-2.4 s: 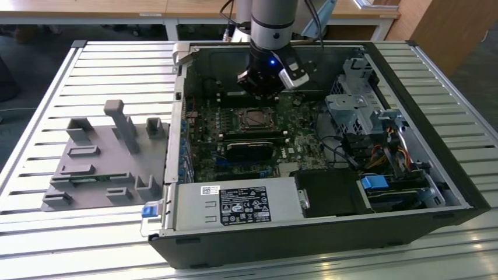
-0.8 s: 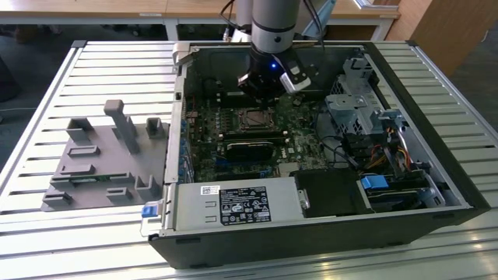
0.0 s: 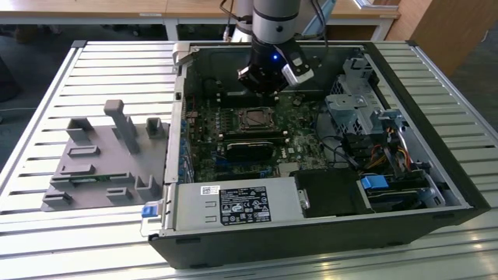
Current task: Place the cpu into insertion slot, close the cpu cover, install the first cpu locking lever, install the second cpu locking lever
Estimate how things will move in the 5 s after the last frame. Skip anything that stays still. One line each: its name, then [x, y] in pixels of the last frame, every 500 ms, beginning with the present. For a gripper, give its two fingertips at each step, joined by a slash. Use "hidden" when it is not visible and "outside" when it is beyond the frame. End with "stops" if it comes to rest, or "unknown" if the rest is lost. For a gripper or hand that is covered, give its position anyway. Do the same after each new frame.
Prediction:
gripper: [263, 109]/[262, 109] [264, 107]/[263, 107] [264, 111]/[264, 111] [265, 114]/[264, 114] [265, 117]/[264, 117] [266, 119]/[265, 119] [266, 119]/[265, 119] [266, 121]/[265, 121] [266, 125]/[265, 125] [264, 127]/[264, 127] [258, 128]/[257, 128]

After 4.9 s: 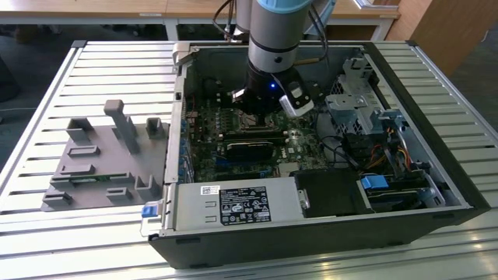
gripper: [259, 128]/[259, 128] [253, 129]/[252, 129] [251, 130]/[250, 130] [250, 131]/[249, 131] [248, 132]/[247, 132] [248, 133]/[247, 133] [247, 133]/[247, 133] [246, 133]/[245, 133] stops

